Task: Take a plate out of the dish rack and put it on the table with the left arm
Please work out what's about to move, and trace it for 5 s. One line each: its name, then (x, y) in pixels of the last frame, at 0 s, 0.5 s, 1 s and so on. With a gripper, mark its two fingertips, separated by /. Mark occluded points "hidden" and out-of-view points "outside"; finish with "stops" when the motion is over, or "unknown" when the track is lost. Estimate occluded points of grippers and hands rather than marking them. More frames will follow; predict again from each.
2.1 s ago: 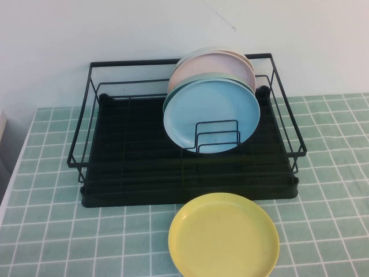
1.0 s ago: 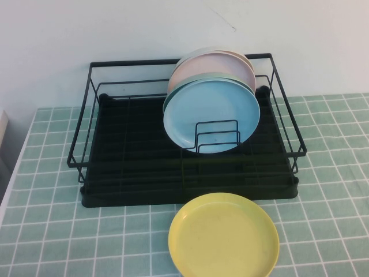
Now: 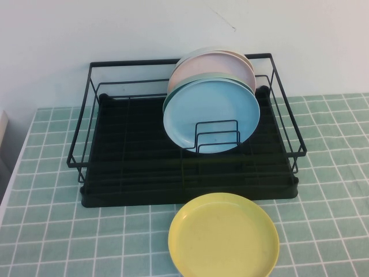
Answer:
light blue plate: (212, 116) (212, 116) (212, 116) (212, 116) (212, 116) (212, 116) (212, 116) (212, 116) (213, 115) (215, 98) (215, 130)
robot's left gripper: outside outside outside (10, 104)/(10, 104) (139, 93)/(139, 93) (152, 105)/(168, 121) (167, 105)/(183, 122) (173, 96)/(188, 112) (179, 104)/(194, 118) (178, 93)/(181, 96) outside/(167, 1)

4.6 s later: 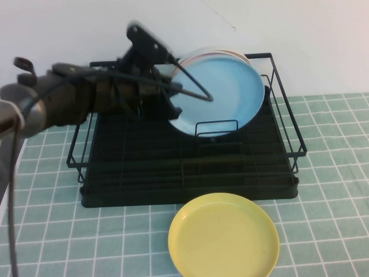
light blue plate: (216, 96) (215, 135) (215, 174) (214, 208) (218, 228) (226, 236) stops
robot's left gripper: (178, 84)/(181, 87) outside/(163, 0) (149, 138)/(153, 138) (162, 218)/(166, 218) (175, 240)/(183, 237) (160, 236)/(181, 231) (110, 182)/(112, 183) (52, 176)/(53, 177) (42, 159)/(42, 159) outside outside

